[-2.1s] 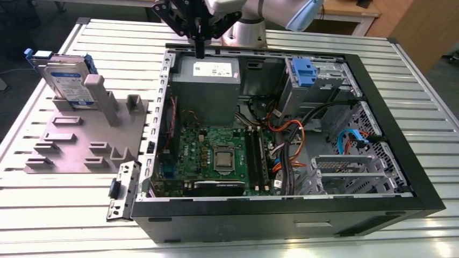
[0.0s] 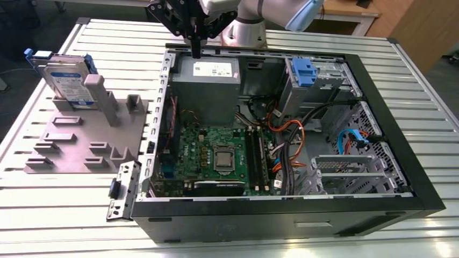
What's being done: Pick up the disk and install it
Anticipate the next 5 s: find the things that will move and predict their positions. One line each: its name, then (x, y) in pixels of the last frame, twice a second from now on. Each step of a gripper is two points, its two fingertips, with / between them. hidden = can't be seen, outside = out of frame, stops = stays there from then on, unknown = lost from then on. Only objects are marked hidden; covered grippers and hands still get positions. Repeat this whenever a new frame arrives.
gripper: (200, 56)/(199, 56) (200, 56)/(199, 56) (199, 56)/(198, 56) (196, 56)/(195, 56) (195, 56)/(194, 56) (194, 56)/(194, 56) (193, 56)/(193, 56) (192, 56)/(192, 56) (191, 56)/(191, 56) stops

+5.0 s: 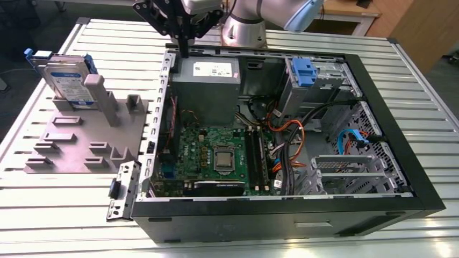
gripper: (188, 56)/(188, 56) (187, 56)/(187, 56) (186, 56)/(186, 56) (185, 56)/(185, 55) (184, 55)/(184, 55) (184, 55)/(183, 55) (180, 55)/(180, 55) stops

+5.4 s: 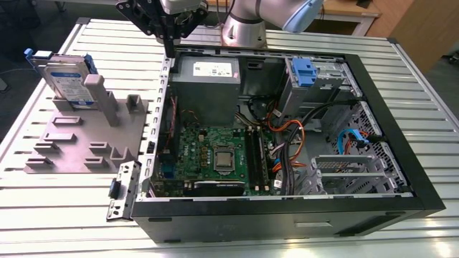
gripper: (175, 56)/(175, 56) (175, 56)/(174, 56) (173, 56)/(173, 56) (171, 56)/(170, 56) (170, 56)/(169, 56) (168, 56)/(168, 56) (167, 56)/(166, 56) stops

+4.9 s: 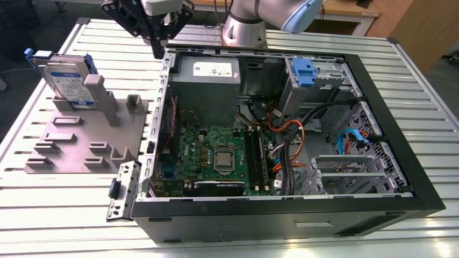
gripper: (163, 57)/(163, 57) (163, 57)/(162, 57) (162, 57)/(161, 57) (161, 57)/(161, 57) (161, 57)/(160, 57) (159, 57)/(159, 57) (158, 57)/(157, 56) (156, 56)/(156, 56) (154, 55)/(154, 55) (149, 55)/(149, 55) (146, 54)/(146, 54)

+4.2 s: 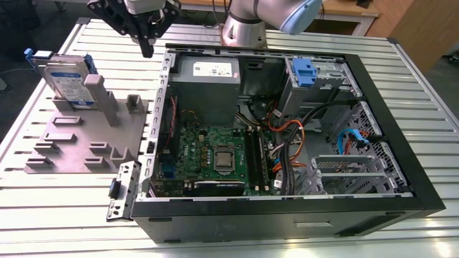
gripper: (152, 55)/(152, 55) (147, 55)/(147, 55) (146, 54)/(145, 54) (146, 53)/(145, 53) (145, 52)/(145, 52) (145, 52)/(144, 52) (144, 52)/(144, 52) (143, 52)/(142, 52) stops

